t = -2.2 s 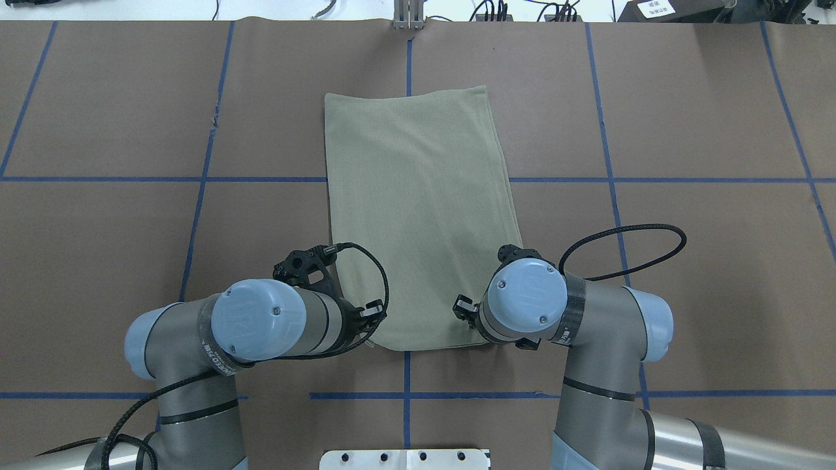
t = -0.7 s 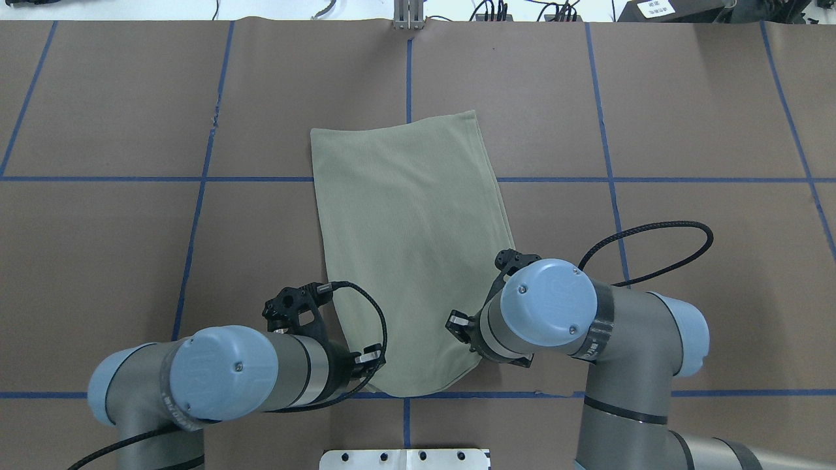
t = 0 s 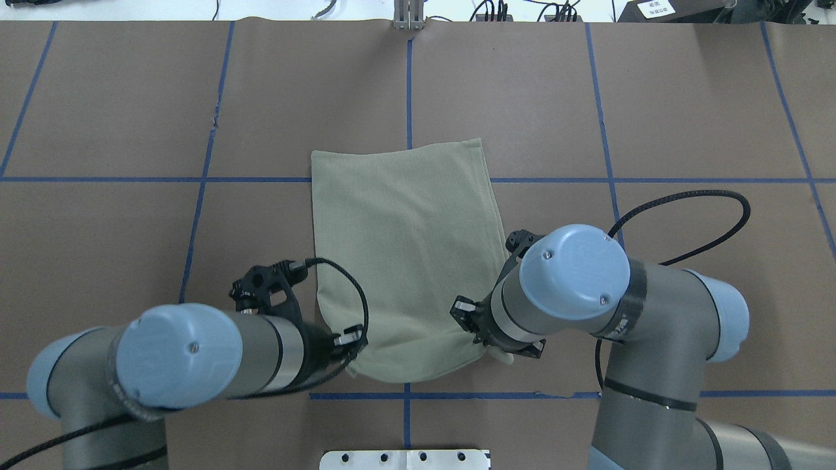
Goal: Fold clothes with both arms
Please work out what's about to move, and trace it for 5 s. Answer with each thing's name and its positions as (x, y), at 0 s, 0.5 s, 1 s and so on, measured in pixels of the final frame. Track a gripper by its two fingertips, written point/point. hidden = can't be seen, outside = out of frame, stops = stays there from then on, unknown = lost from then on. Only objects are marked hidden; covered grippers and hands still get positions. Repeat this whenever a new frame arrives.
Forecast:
olive green garment: (410, 261) (409, 229) (406, 214) stops
robot's left gripper: (346, 355)/(352, 353) (333, 236)/(338, 233) (329, 187)/(333, 184) (311, 144)/(330, 135) (255, 101)/(301, 85) (223, 93)/(271, 84) (188, 80)/(235, 74) (182, 79)/(230, 72) (180, 77)/(228, 70) (180, 76)/(228, 68) (150, 51)/(200, 48)
robot's right gripper: (478, 341)/(481, 342) (470, 251)/(472, 253) (455, 189)/(457, 191) (454, 158)/(458, 161) (454, 123)/(483, 144) (414, 151)/(457, 174) (388, 204)/(435, 212) (397, 194)/(442, 197) (406, 158)/(450, 161) (426, 122)/(469, 126) (462, 94)/(508, 98)

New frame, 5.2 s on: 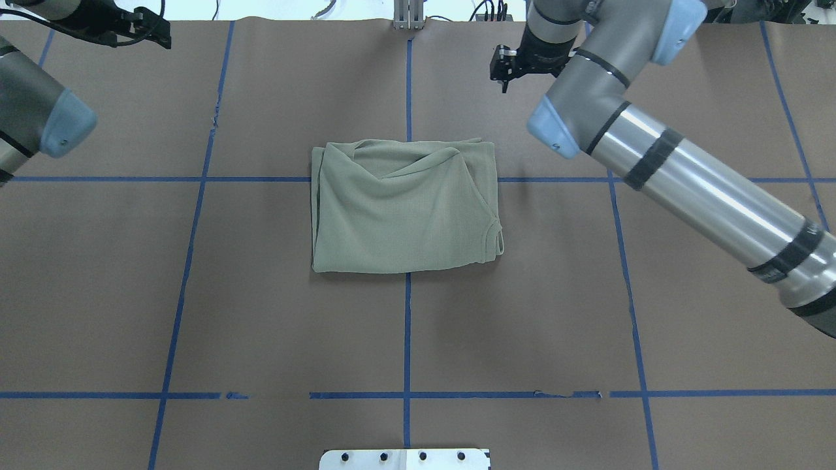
robot's left gripper: (115, 42)/(165, 44) outside/(30, 49) outside outside outside outside outside outside outside stops
robot's right gripper: (507, 89)/(555, 90) (669, 83)/(719, 77) (818, 118)/outside outside outside outside outside outside outside outside outside

